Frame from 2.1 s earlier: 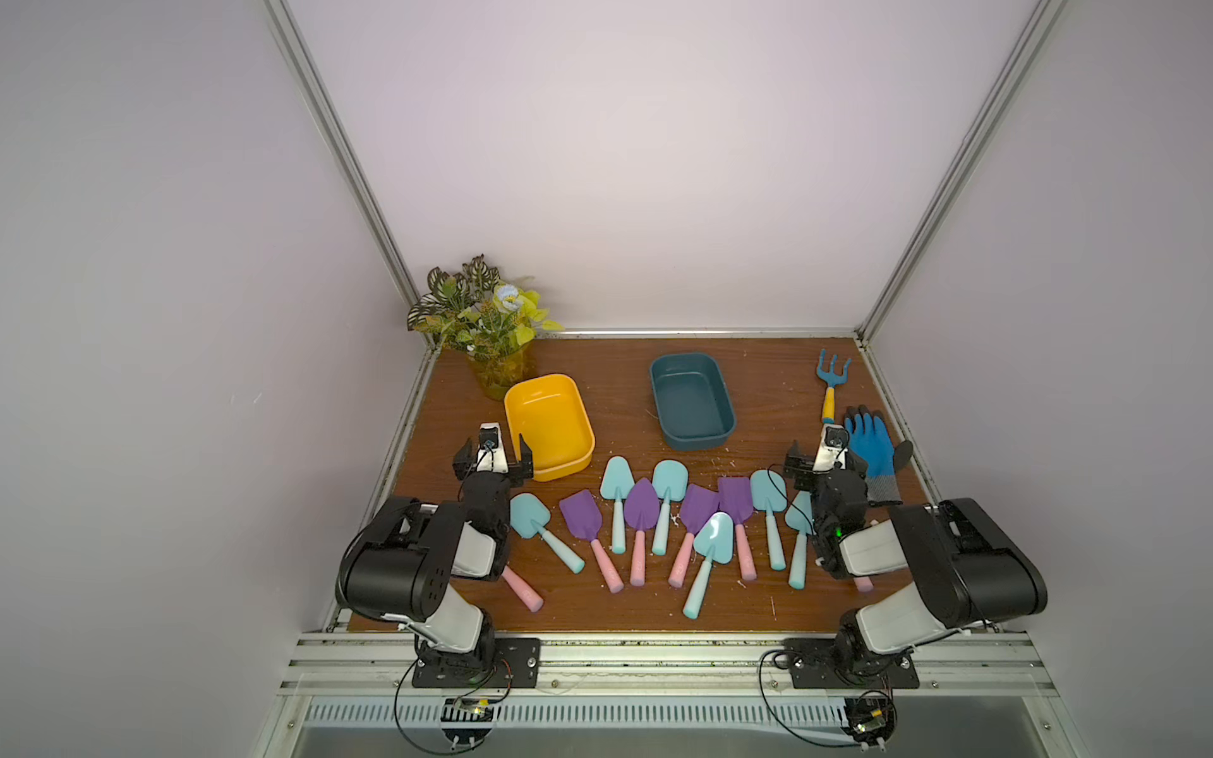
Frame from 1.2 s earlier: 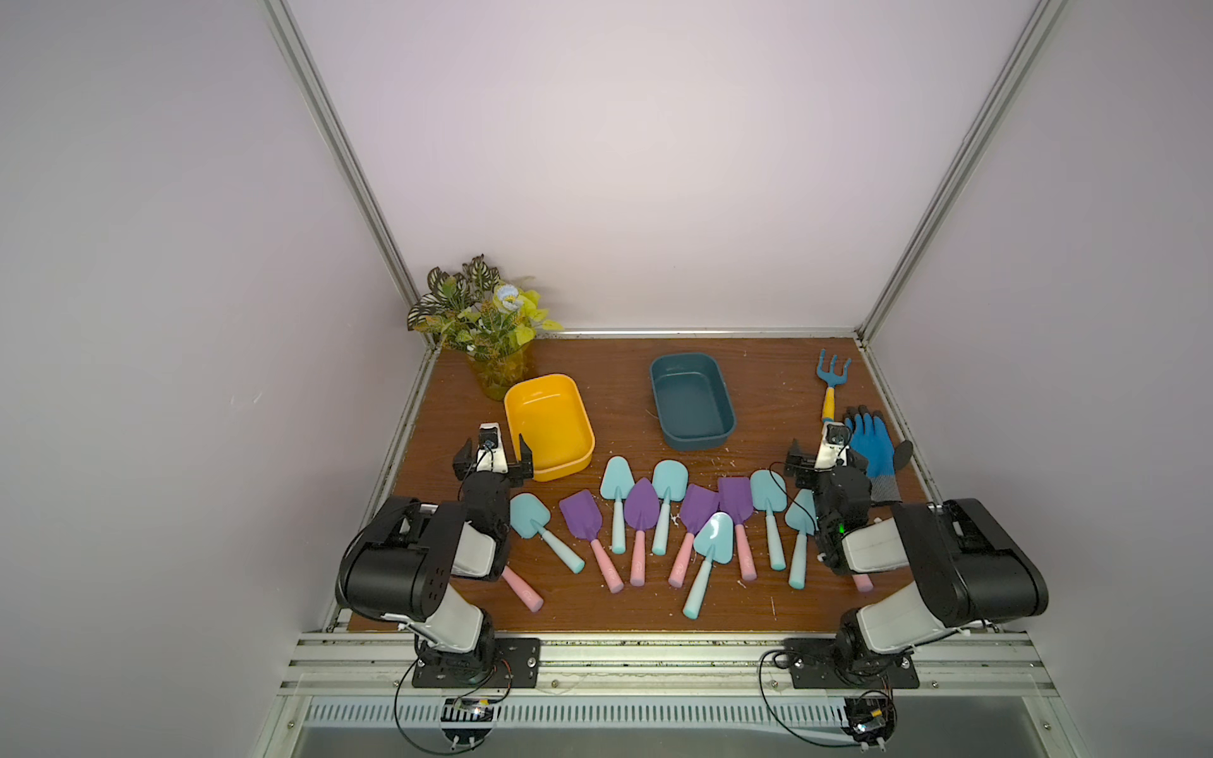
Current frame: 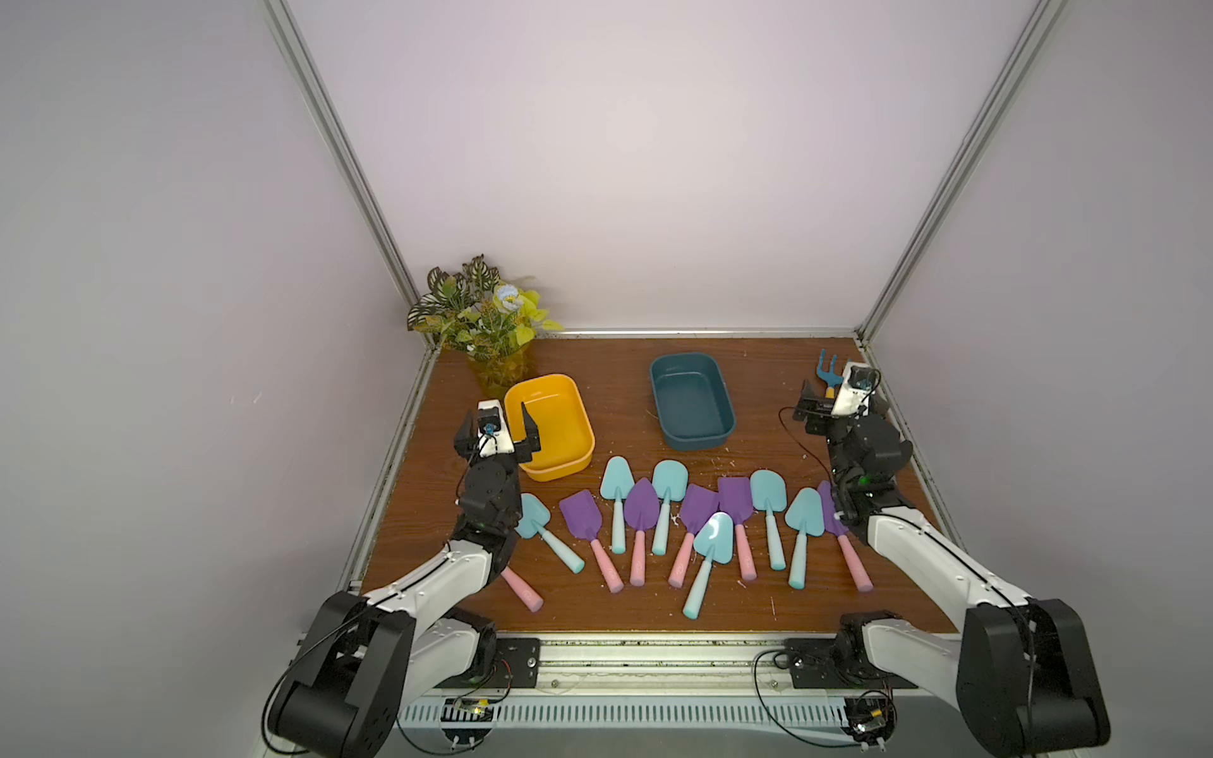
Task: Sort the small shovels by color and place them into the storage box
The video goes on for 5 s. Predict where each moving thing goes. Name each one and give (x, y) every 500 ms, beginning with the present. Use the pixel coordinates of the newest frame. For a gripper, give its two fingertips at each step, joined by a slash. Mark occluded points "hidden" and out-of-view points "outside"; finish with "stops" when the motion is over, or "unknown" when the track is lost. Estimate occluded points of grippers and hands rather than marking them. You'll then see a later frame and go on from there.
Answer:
yellow storage box: (550, 426) (550, 426) (550, 426) (550, 426) (550, 426) (551, 427) (564, 420) (580, 404) (603, 407) (621, 410) (632, 411)
teal storage box: (692, 400) (692, 400) (692, 400) (692, 400) (692, 400) (692, 400) (693, 399) (695, 398) (715, 401) stops
robot's left gripper: (474, 411)/(522, 405) (484, 372)/(527, 364) (531, 383)/(564, 378) (502, 418)/(537, 409) (497, 437)/(528, 429) (513, 441)/(529, 437) (526, 429)/(530, 428) (546, 400)/(549, 399) (574, 402)/(576, 402) (594, 405)/(597, 404) (601, 405)/(605, 405)
robot's right gripper: (804, 380)/(854, 384) (794, 362)/(844, 366) (776, 388)/(822, 392) (747, 390)/(786, 394) (729, 385)/(767, 387) (722, 391)/(758, 391) (712, 401)/(737, 400) (725, 398)/(728, 398) (746, 403)/(748, 403) (752, 409)/(754, 409) (741, 410)/(743, 410)

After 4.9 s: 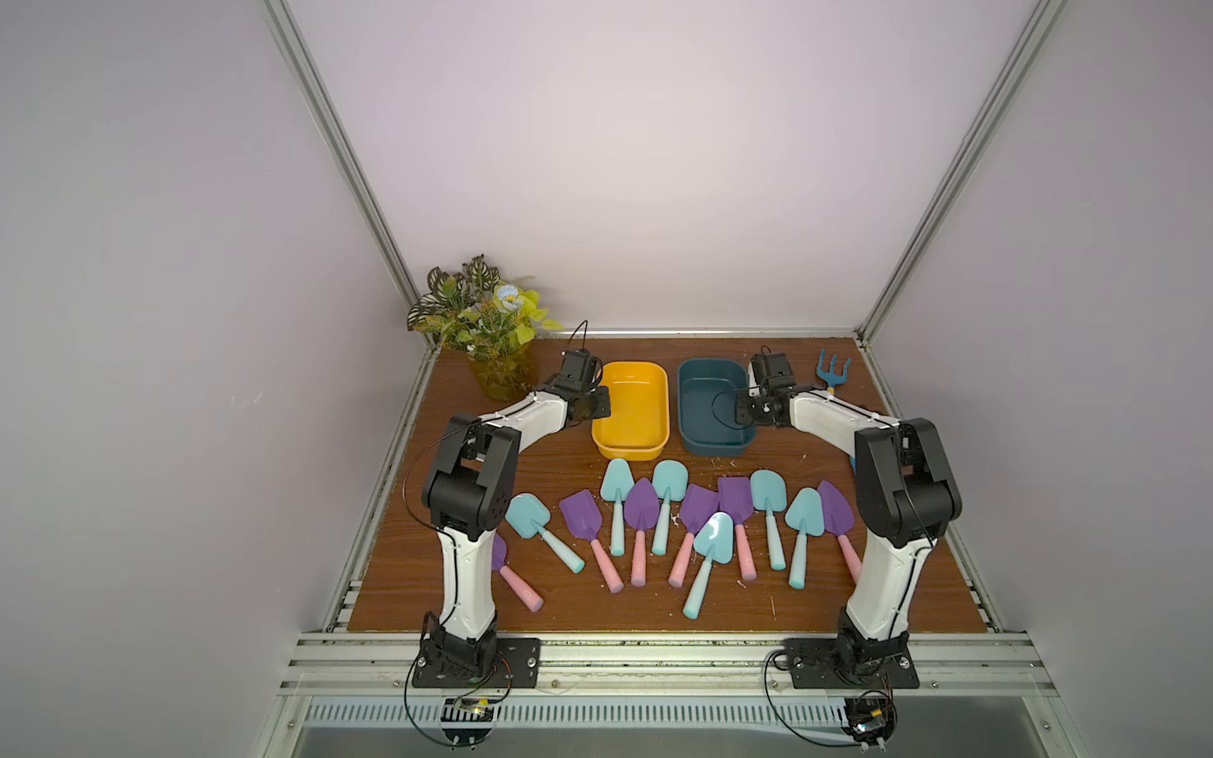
robot's left gripper: (600, 405)/(604, 404) (603, 407)/(610, 406) (589, 395)/(611, 392) (535, 384)/(562, 379) (499, 484)/(522, 476) (521, 515)/(541, 507) (521, 545)/(544, 534) (512, 559)/(538, 544) (507, 583)/(534, 566) (506, 599)/(533, 581) (512, 596)/(530, 584)
robot's right gripper: (745, 410)/(746, 410) (738, 411)/(739, 411) (733, 404)/(752, 404) (762, 375)/(795, 379) (743, 416)/(775, 418) (736, 431)/(768, 432) (732, 437)/(765, 436) stops

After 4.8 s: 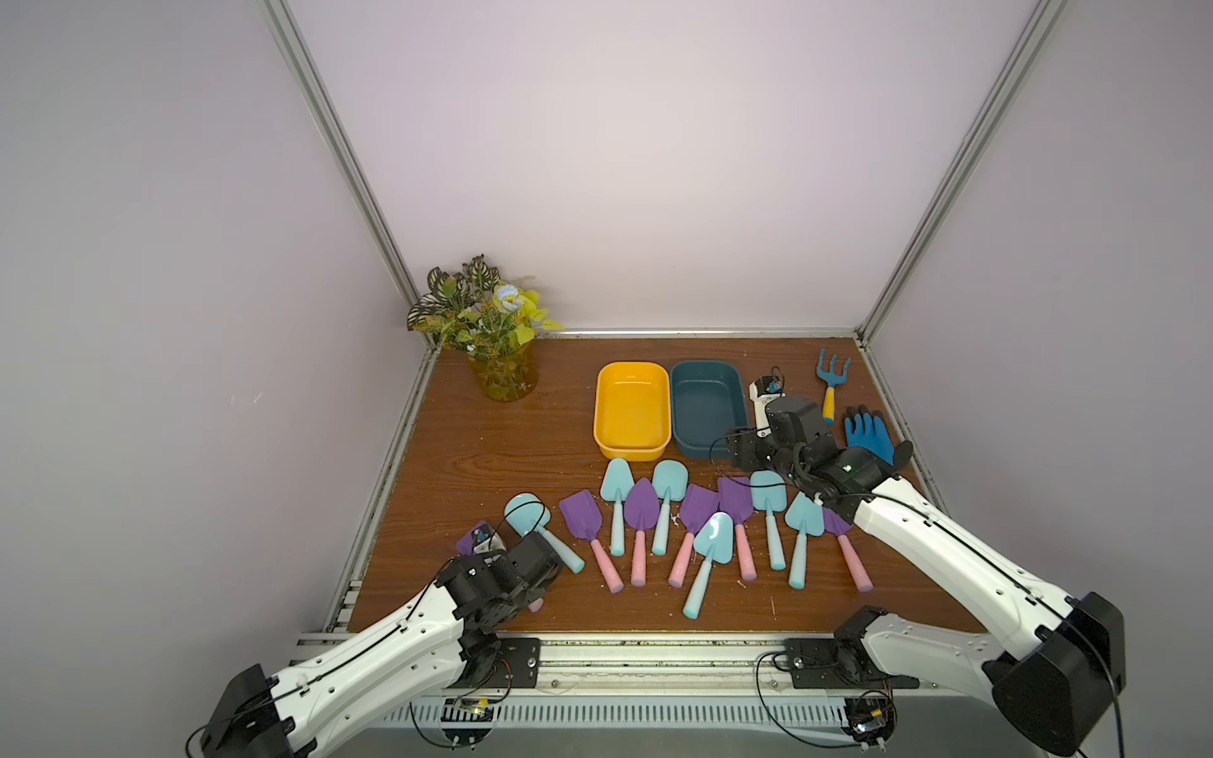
purple shovel with pink handle: (497, 563) (504, 560) (507, 553) (507, 525) (537, 438) (592, 383) (633, 371) (629, 394) (624, 401) (620, 407) (617, 409)
robot's left gripper: (509, 598)/(531, 583) (516, 593)/(528, 585) (517, 592)/(527, 585) (510, 568)/(519, 560) (524, 489)/(535, 484) (603, 417)/(615, 417) (635, 396)/(645, 398) (622, 412)/(632, 413) (615, 421)/(624, 423) (611, 428)/(620, 429) (605, 430)/(619, 432)

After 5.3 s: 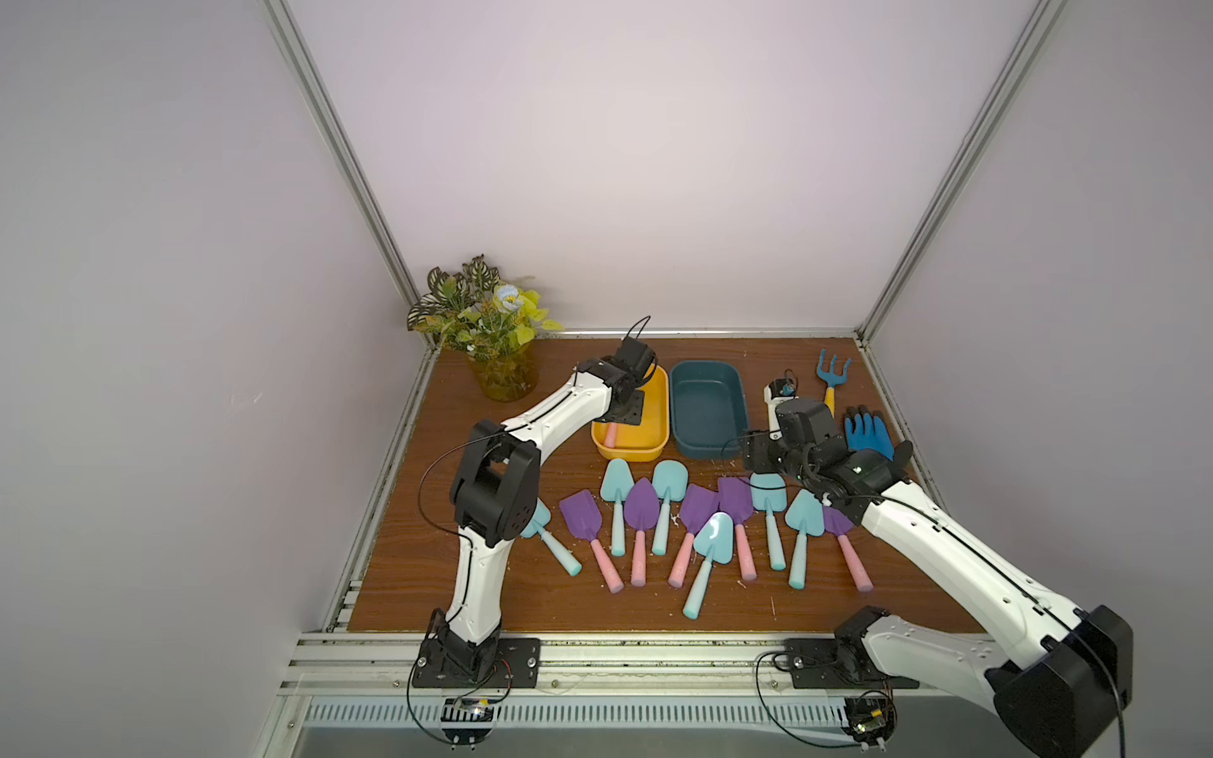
light blue pointed shovel: (804, 531) (804, 531) (804, 531) (804, 531) (804, 531) (804, 531) (803, 531) (802, 531) (800, 531) (784, 477) (758, 398)
robot's left gripper: (607, 410)/(631, 413) (566, 397)/(597, 400) (544, 446)/(573, 450) (547, 457)/(576, 461) stops
robot's right gripper: (740, 438)/(776, 435) (758, 455)/(794, 461) (778, 499)/(809, 514) (783, 524)/(811, 541) (785, 537)/(813, 555) (781, 541)/(807, 558) (781, 546)/(804, 561) (782, 548)/(801, 559) (786, 550)/(796, 555) (786, 518)/(796, 522) (746, 417)/(755, 419)

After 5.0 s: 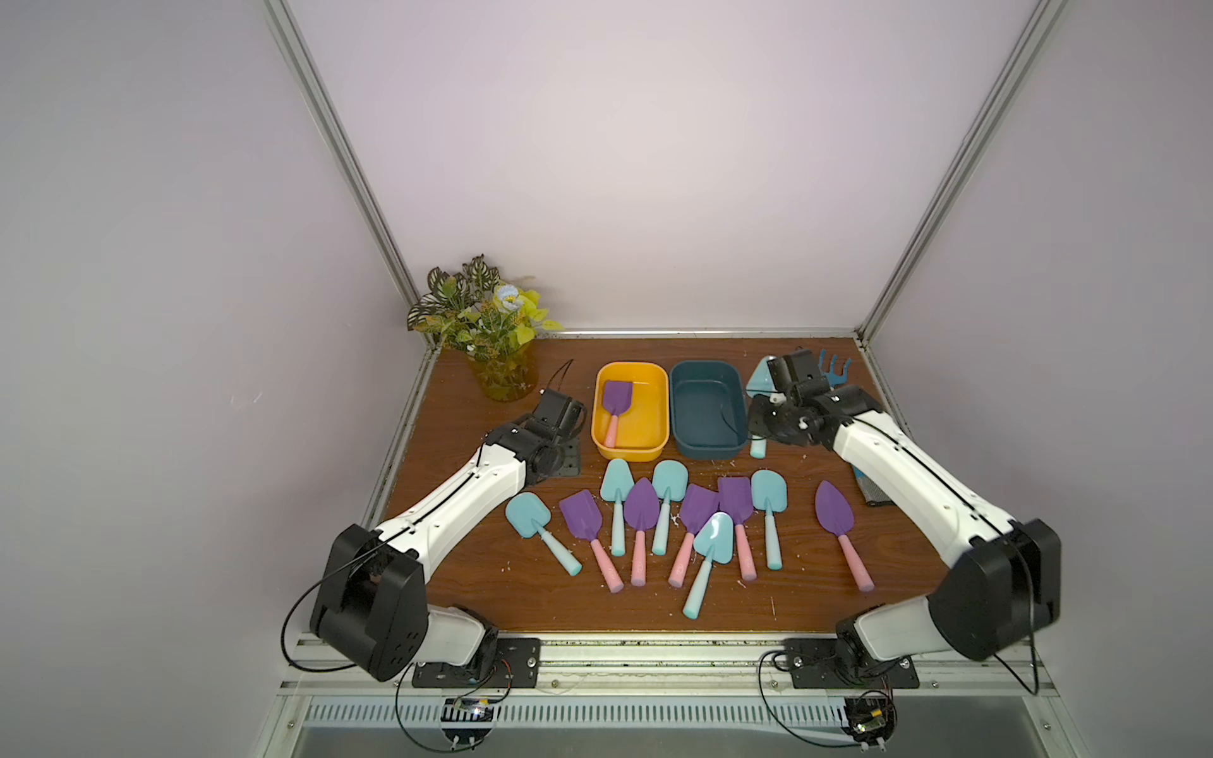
light blue pointed shovel: (762, 398) (705, 394) (705, 398) (711, 401) stops
robot's left gripper: (543, 459)/(572, 458) (541, 467)/(570, 467) (543, 469)/(571, 470) (542, 468)/(571, 469) (543, 469)/(572, 469) (542, 465)/(571, 465) (539, 495)/(568, 493) (536, 537)/(566, 530) (536, 555)/(566, 546) (540, 561)/(565, 554) (540, 562)/(561, 556)
robot's right gripper: (751, 421)/(761, 424) (701, 411)/(709, 412) (701, 412)/(709, 412) (713, 412)/(721, 412) (710, 422)/(723, 422) (707, 393)/(728, 394) (726, 433)/(749, 430) stops

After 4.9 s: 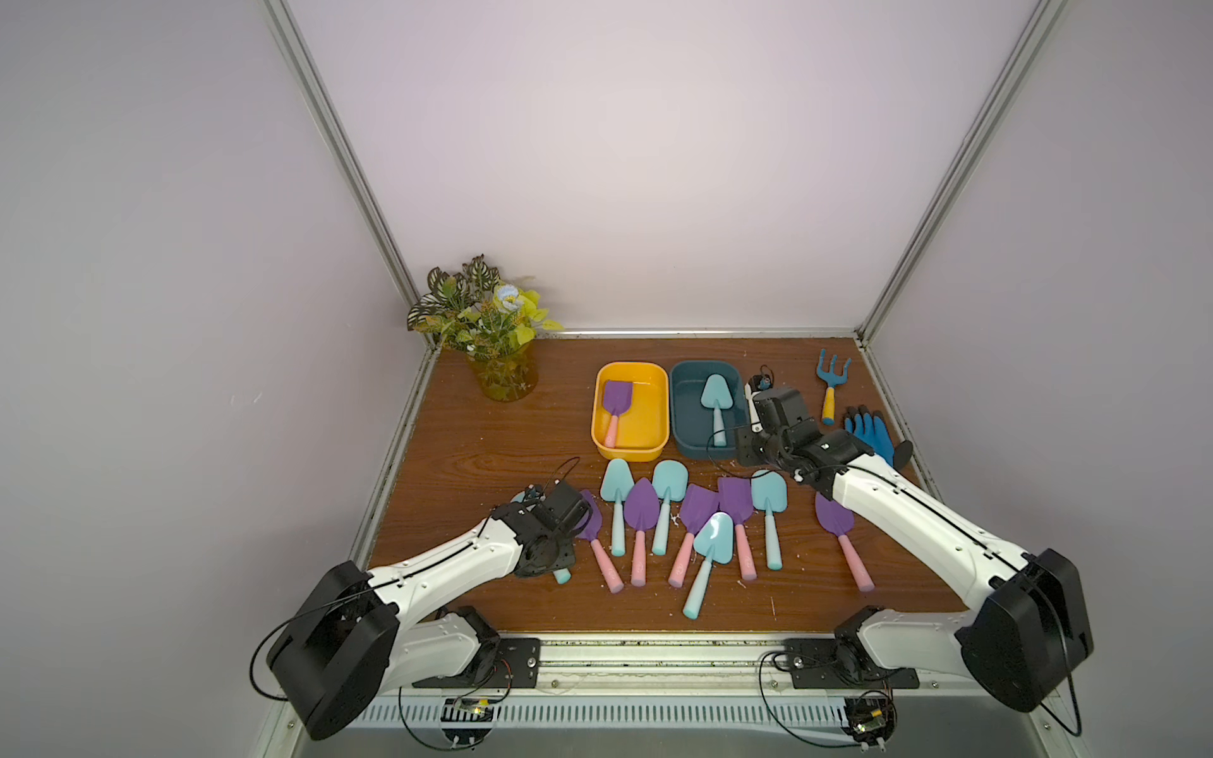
light blue rounded shovel: (542, 531) (546, 532) (555, 487) (607, 420) (677, 395) (708, 398) (697, 396) (697, 402) stops
robot's left gripper: (539, 562)/(562, 556) (546, 558)/(556, 555) (557, 520)/(567, 517) (595, 457)/(606, 456) (696, 413)/(706, 414) (705, 417)/(715, 418) (692, 414)/(701, 414) (691, 419)/(700, 419) stops
robot's right gripper: (734, 436)/(757, 433) (736, 436)/(758, 433) (735, 435)/(758, 432) (753, 436)/(777, 434) (778, 438)/(802, 440) (774, 441)/(797, 442) (771, 451)/(794, 452) stops

